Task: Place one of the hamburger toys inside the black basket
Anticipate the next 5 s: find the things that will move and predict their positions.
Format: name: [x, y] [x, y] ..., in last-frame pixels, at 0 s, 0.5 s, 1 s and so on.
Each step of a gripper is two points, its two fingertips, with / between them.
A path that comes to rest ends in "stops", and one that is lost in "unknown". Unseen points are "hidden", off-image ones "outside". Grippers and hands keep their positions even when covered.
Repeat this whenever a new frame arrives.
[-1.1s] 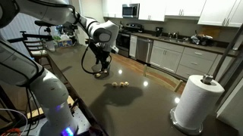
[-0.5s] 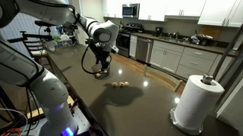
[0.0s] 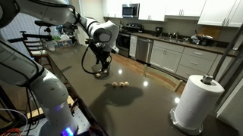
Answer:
gripper: [102, 71]/[97, 65] [104, 72]/[99, 65] [107, 73]/[103, 67] [112, 75]/[107, 70] [115, 78]/[110, 73] [117, 81]/[112, 76] [118, 83]/[114, 78] [119, 84]/[115, 79] [120, 85]/[116, 80] [122, 84]/[118, 80] [122, 85]/[120, 82]

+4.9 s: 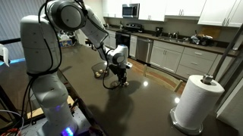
small hamburger toy: [122, 84] [122, 84] [122, 84] [121, 82] [119, 77] [114, 72] [109, 68] [104, 64] [101, 63] [98, 63] [98, 64]
gripper: [123, 85]/[119, 82] [122, 85]/[121, 83] [122, 84]/[121, 83] [121, 83]/[121, 82] [118, 79]/[117, 78] [113, 71]/[112, 71] [109, 66]/[108, 66] [105, 65]/[104, 64] [101, 64]/[99, 64] [99, 64]/[98, 63] [99, 62]/[97, 62]

